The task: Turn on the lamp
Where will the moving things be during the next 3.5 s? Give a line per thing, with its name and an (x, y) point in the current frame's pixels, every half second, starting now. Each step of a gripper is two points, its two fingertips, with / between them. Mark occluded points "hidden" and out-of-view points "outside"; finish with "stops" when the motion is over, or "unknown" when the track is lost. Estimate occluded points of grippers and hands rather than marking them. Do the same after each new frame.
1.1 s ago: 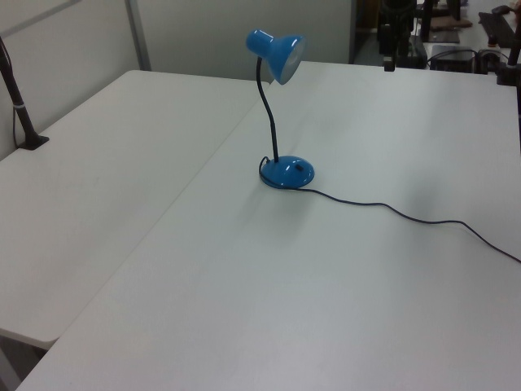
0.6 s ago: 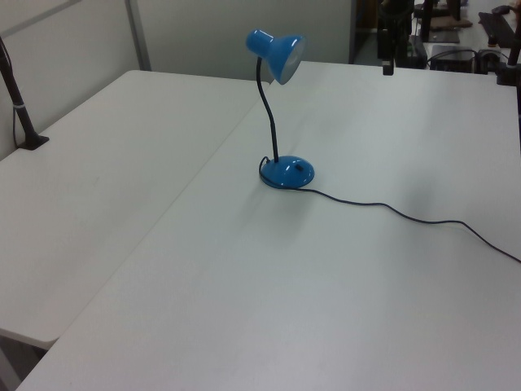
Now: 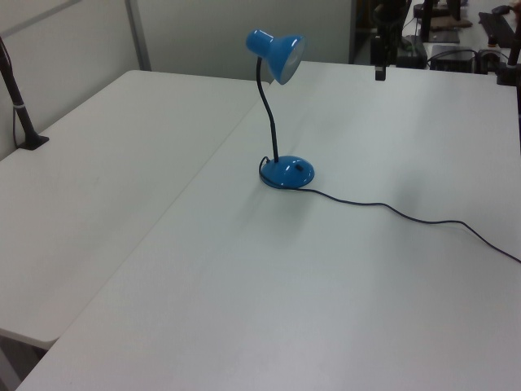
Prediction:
robot gripper: (380, 80)/(381, 78) (354, 95)/(355, 94) (324, 130)/(326, 128) (301, 157)/(303, 155) (295, 167)/(296, 165) (295, 168)/(296, 166) stops

